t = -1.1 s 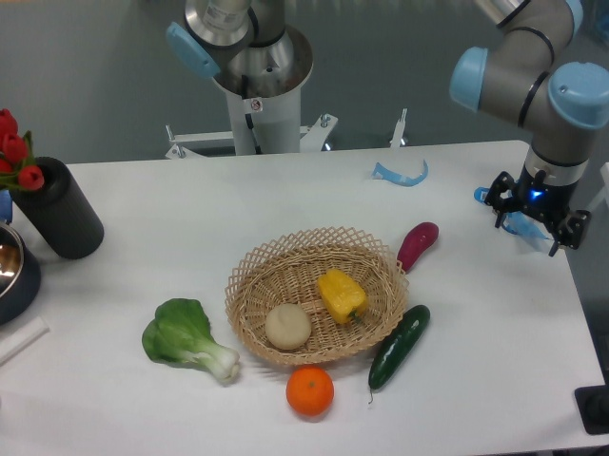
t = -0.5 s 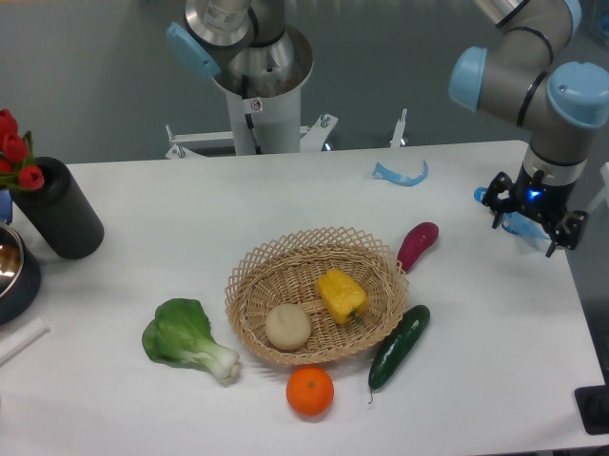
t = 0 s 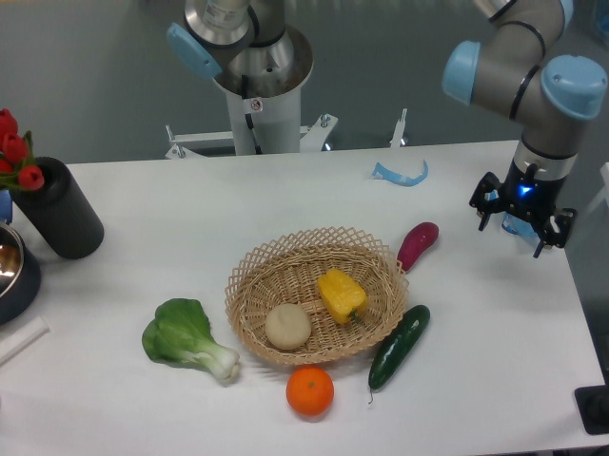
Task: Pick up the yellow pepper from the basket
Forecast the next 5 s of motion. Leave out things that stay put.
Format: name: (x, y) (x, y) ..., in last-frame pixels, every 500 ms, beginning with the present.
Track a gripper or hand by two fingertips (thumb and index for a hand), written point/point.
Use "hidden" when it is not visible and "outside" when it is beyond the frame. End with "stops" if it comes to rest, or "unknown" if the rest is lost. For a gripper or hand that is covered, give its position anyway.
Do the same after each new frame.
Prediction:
yellow pepper: (343, 295) (343, 295) (343, 295) (343, 295) (343, 295) (343, 295) (343, 295) (343, 295) (346, 296) (351, 296) (377, 307)
gripper: (534, 250)/(485, 226) (512, 255)/(459, 237) (475, 255)/(422, 247) (434, 256)/(381, 259) (406, 266)/(357, 276) (387, 274)/(340, 288) (374, 280)/(327, 294) (372, 286)/(326, 299) (378, 289)/(332, 304) (375, 295)/(346, 305) (393, 299)/(365, 310)

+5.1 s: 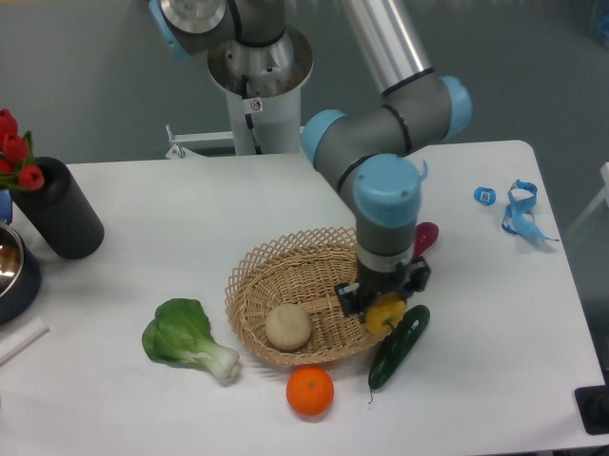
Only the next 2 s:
yellow pepper: (381, 308) (442, 302) (496, 291) (523, 277) (529, 268)
round beige bun: (287, 326) (287, 326) (287, 326) (284, 321) (277, 313)
human hand: outside outside outside (288, 380)/(312, 359) (278, 350)/(296, 334)
gripper: (400, 302)/(371, 313) (456, 303)/(428, 313) (521, 291)/(490, 295) (543, 282)/(511, 279) (545, 268)/(513, 262)

